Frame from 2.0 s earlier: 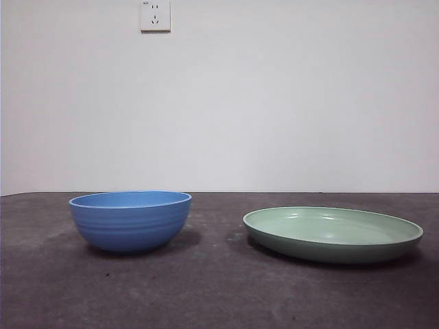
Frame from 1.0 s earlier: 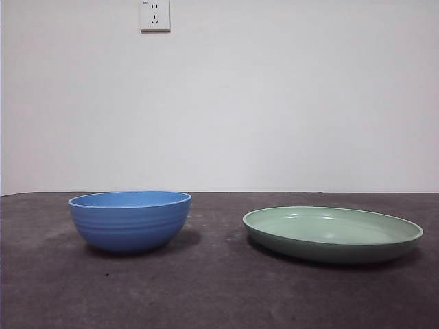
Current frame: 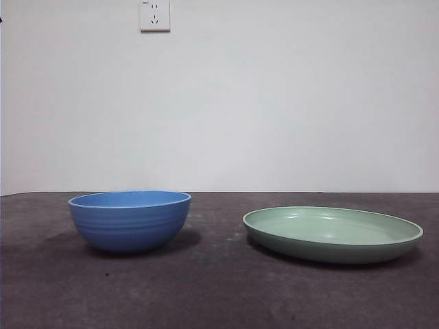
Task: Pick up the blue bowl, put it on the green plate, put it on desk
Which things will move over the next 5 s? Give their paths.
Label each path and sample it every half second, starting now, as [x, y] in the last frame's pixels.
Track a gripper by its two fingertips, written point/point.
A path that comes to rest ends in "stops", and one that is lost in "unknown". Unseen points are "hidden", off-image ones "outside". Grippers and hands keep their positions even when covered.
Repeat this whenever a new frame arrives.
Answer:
blue bowl: [130, 221] [130, 221] [130, 221] [130, 221] [130, 221] [130, 221] [130, 221] [132, 213] [210, 140] [294, 161] [323, 204]
left gripper: outside outside outside [0, 53]/[43, 29] [31, 106]/[82, 84] [58, 161]/[99, 150] [72, 204]/[90, 199] [82, 206]/[91, 204] [161, 140]/[169, 138] [243, 161]/[250, 158] [270, 201]/[277, 199]

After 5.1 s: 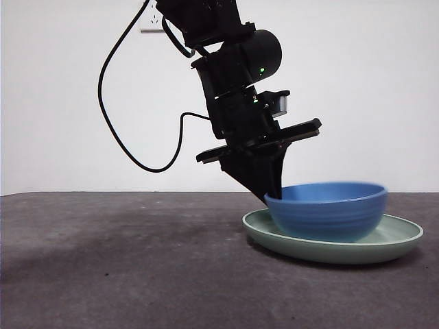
blue bowl: [327, 212] [331, 217] [331, 217] [331, 217] [331, 217] [331, 217] [331, 217] [330, 215] [309, 189] [255, 157] [210, 176]
green plate: [333, 234] [333, 234] [333, 234] [333, 234] [333, 234] [333, 234] [333, 234] [332, 234] [310, 209] [254, 176] [209, 196]
left gripper: [272, 208]/[280, 206] outside outside [80, 32]/[102, 3] [81, 36]/[96, 1] stops
right gripper: outside outside outside outside outside outside [396, 192]/[427, 202] [389, 224]/[408, 231] [373, 203]/[380, 206] [321, 174]/[327, 176] [279, 191]/[285, 193]

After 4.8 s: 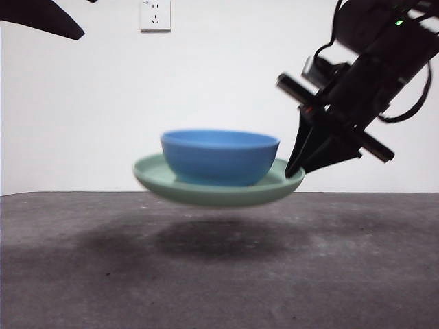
blue bowl: [219, 159] [199, 197] [193, 213] stops
green plate: [219, 179] [198, 217] [192, 232] stops
left gripper: [81, 37]/[95, 1] [80, 38]/[94, 1] [78, 40]/[93, 3] [76, 41]/[92, 4] [76, 41]/[92, 4] [76, 41]/[92, 4] [76, 41]/[92, 4] [76, 42]/[92, 5] [77, 39]/[91, 7] [80, 31]/[88, 15] [82, 26]/[87, 18]
right gripper: [287, 175]/[294, 178] [268, 210]/[274, 212] [262, 225]/[268, 227] [260, 223]/[276, 229] [277, 165]/[298, 174] [315, 80]/[336, 92] [364, 43]/[383, 66] [388, 52]/[405, 78] [390, 56]/[406, 79] [392, 61]/[402, 73] [393, 63]/[401, 71]

